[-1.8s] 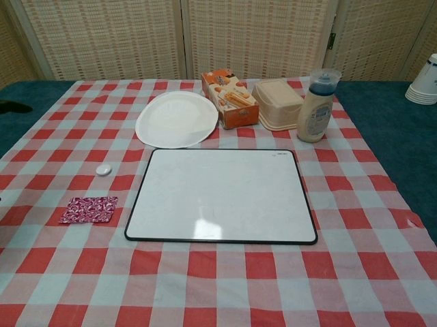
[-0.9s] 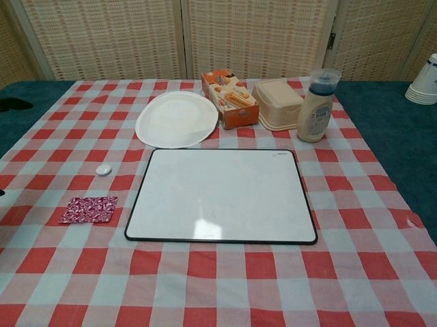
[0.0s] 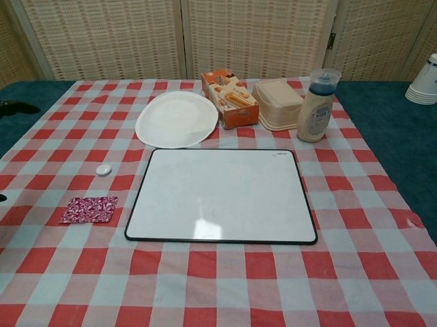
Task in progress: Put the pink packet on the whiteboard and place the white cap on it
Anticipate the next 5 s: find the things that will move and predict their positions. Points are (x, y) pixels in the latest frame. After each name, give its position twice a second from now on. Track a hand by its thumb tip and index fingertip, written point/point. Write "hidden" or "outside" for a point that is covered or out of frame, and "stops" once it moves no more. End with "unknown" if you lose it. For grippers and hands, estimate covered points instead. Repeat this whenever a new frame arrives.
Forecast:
silver and black robot hand: (5, 198)/(39, 110) (22, 231)/(70, 172) (58, 214)/(87, 166) (76, 216)/(96, 175) (80, 222)/(95, 188) (79, 227)/(97, 191) (82, 225)/(101, 191) (83, 225)/(102, 192) (83, 227)/(102, 195) (83, 226)/(100, 196) (83, 224)/(98, 196)

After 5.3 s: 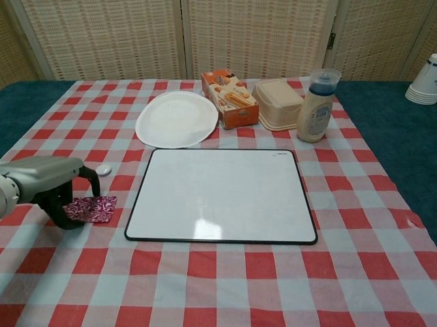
pink patterned packet: (88, 209) (97, 194) (127, 181) (167, 180) (203, 183) (221, 173) (214, 183) stops
silver and black robot hand: (83, 222)/(97, 196) (87, 208)/(103, 180) (116, 196)/(134, 167) (157, 194)/(173, 165) (195, 196)/(208, 168) (214, 186)/(226, 160) (208, 183)/(224, 149) (167, 166)/(178, 143) (124, 123)/(136, 131) (111, 152)/(123, 133) (100, 164)/(110, 146)

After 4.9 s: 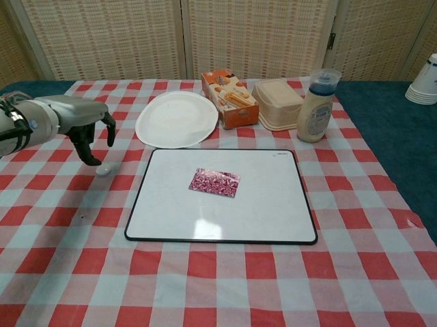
small round white cap: (103, 170) (103, 170) (103, 170) (103, 170) (103, 170) (103, 170) (103, 170) (107, 165) (137, 161) (188, 163) (221, 166)
silver and black robot hand: (100, 163)/(110, 145) (100, 170)/(110, 151) (101, 174)/(110, 157) (98, 174)/(106, 157) (100, 176)/(108, 159) (98, 178)/(106, 163) (101, 176)/(106, 163) (105, 171)/(110, 158) (134, 168)/(140, 154) (185, 170)/(190, 156) (218, 172)/(223, 158)

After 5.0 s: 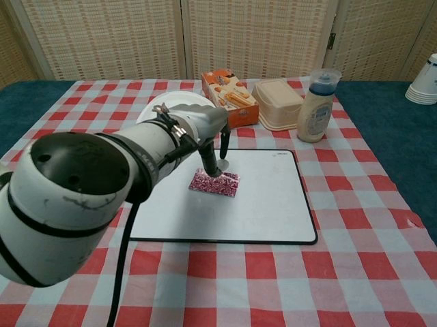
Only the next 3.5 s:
small round white cap: (221, 166) (227, 172) (227, 178) (221, 178) stops
silver and black robot hand: (218, 172)/(223, 158) (224, 180)/(228, 165) (223, 186)/(228, 171) (217, 186)/(222, 170) (202, 169)/(210, 147) (156, 134)/(171, 95) (37, 166)/(68, 95) (0, 208)/(34, 123)

